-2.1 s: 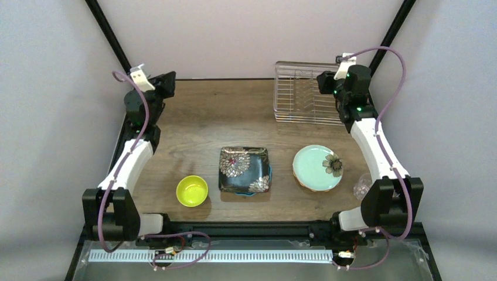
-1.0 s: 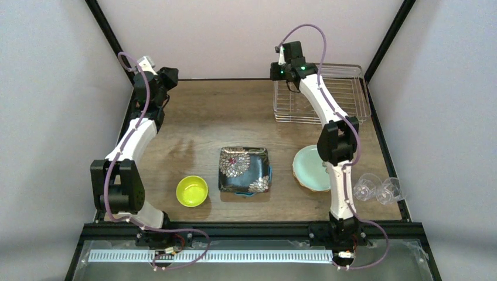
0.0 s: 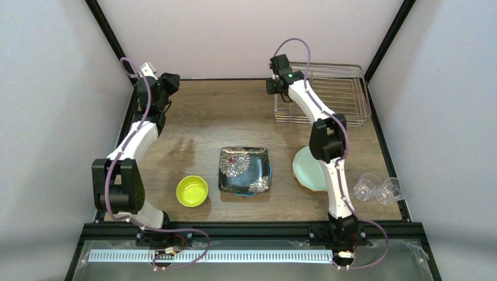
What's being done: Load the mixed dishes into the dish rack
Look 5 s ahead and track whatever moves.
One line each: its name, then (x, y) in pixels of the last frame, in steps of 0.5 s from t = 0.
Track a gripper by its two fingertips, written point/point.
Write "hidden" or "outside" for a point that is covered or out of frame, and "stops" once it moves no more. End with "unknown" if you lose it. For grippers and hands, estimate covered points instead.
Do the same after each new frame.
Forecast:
wire dish rack: (321, 94) (322, 91) (317, 90) (299, 92) (282, 95) (270, 98) stops
left gripper: (180, 75)/(179, 80) (181, 76)/(179, 82) (182, 78)/(180, 83) (184, 81)/(183, 86) (186, 86)/(184, 91) (186, 92)/(184, 96) (184, 90)/(182, 94) (189, 91)/(188, 95) (197, 92)/(194, 96) (201, 91)/(198, 94) (203, 88)/(201, 91)
right gripper: (267, 92)/(273, 94) (267, 95)/(272, 98) (260, 100)/(265, 102) (243, 108)/(249, 109) (229, 116)/(234, 116) (218, 122)/(224, 123) (219, 112)/(224, 112) (253, 101)/(258, 102) (290, 90)/(296, 93) (306, 81)/(310, 84) (305, 82)/(309, 85)

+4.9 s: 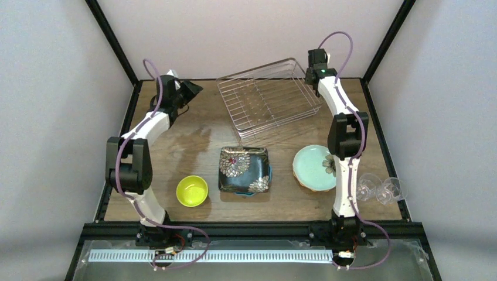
left gripper: (203, 88)/(200, 91) (204, 88)/(202, 91) (205, 88)/(203, 91) (206, 88)/(203, 92) (206, 92)/(203, 95) (205, 96)/(203, 99) (207, 94)/(205, 97) (211, 91)/(209, 94) (216, 90)/(215, 94) (221, 90)/(220, 93) (224, 90)/(222, 93)
right gripper: (305, 82)/(309, 85) (305, 84)/(308, 87) (306, 86)/(309, 89) (305, 87)/(308, 91) (302, 91)/(304, 94) (300, 93)/(302, 96) (299, 90)/(302, 93) stops

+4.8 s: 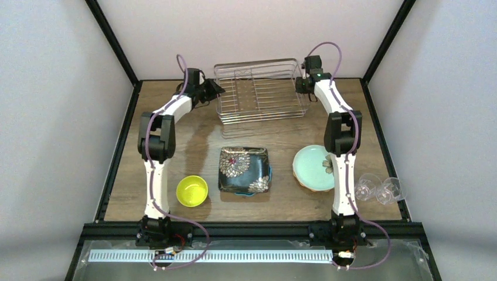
wire dish rack: (260, 94) (259, 93) (259, 93) (258, 93) (258, 92) (257, 94) (256, 98) (253, 107) (250, 112) stops
left gripper: (224, 89)/(223, 93) (223, 91)/(221, 94) (221, 92)/(220, 95) (221, 92)/(219, 95) (218, 94)/(217, 97) (217, 97)/(216, 100) (216, 100)/(214, 103) (211, 106)/(210, 109) (209, 110)/(207, 113) stops
right gripper: (296, 90)/(298, 93) (295, 90)/(298, 94) (295, 91)/(297, 94) (295, 90)/(297, 94) (294, 88)/(296, 92) (294, 90)/(296, 93) (293, 94)/(295, 97) (291, 104)/(293, 107) (288, 111)/(290, 114) (287, 114)/(289, 117) (286, 115)/(288, 118)

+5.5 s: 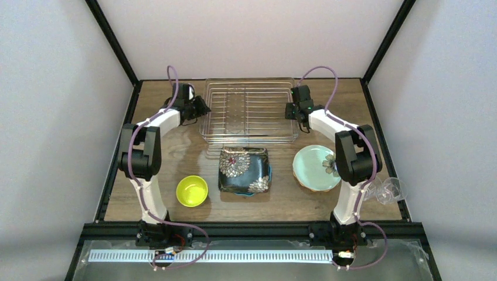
left gripper: (210, 109)/(209, 113) (210, 109)/(208, 112) (208, 106)/(206, 110) (205, 104)/(203, 107) (199, 99)/(197, 102) (194, 94)/(192, 98) (187, 100)/(185, 104) (184, 119)/(182, 124) (185, 141)/(183, 146) (189, 147)/(186, 151) (186, 151)/(183, 154)
right gripper: (285, 116)/(287, 120) (284, 117)/(287, 120) (283, 115)/(287, 119) (284, 112)/(287, 116) (287, 106)/(290, 110) (293, 101)/(296, 106) (293, 92)/(296, 98) (289, 107)/(292, 113) (286, 136)/(288, 140) (280, 151)/(283, 155) (276, 156)/(280, 160)

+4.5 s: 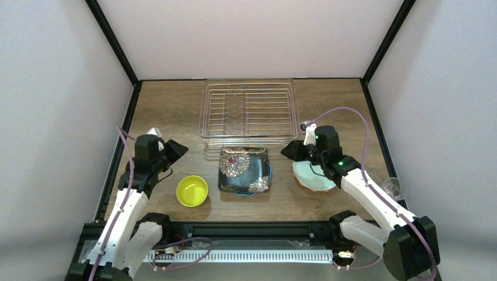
left gripper: (189, 147)/(186, 151) (186, 151)/(183, 154) (189, 150)/(186, 154) (196, 151)/(193, 155) (205, 152)/(203, 156) (220, 154)/(218, 158) (230, 156)/(228, 160) (237, 158)/(235, 162) stops
right gripper: (280, 151)/(283, 155) (276, 156)/(280, 160) (282, 151)/(285, 157) (292, 150)/(295, 155) (300, 147)/(304, 150) (308, 140)/(312, 140) (315, 125)/(320, 122) (331, 117)/(337, 113) (345, 136)/(350, 134) (351, 152)/(355, 152) (351, 158)/(355, 158)

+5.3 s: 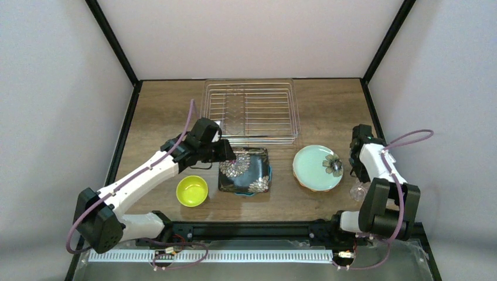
clear drinking glass: (363, 188) (364, 176) (366, 165) (356, 143) (315, 109) (274, 95) (253, 100) (234, 105) (220, 105) (208, 105) (208, 105)
left gripper: (236, 157)/(235, 161) (237, 156)/(235, 160) (237, 156)/(236, 159) (238, 155)/(236, 159) (237, 153)/(235, 157) (228, 139)/(226, 143) (217, 127)/(215, 131) (208, 117)/(206, 121) (203, 116)/(201, 120) (199, 115)/(198, 118) (199, 114)/(197, 117)
right gripper: (349, 161)/(353, 161) (352, 150)/(355, 152) (354, 139)/(356, 142) (346, 120)/(348, 123) (310, 98)/(312, 101) (270, 85)/(272, 88) (253, 90)/(254, 93) (236, 95)/(236, 98) (222, 95)/(223, 98) (211, 95)/(212, 99) (209, 95)/(210, 99)

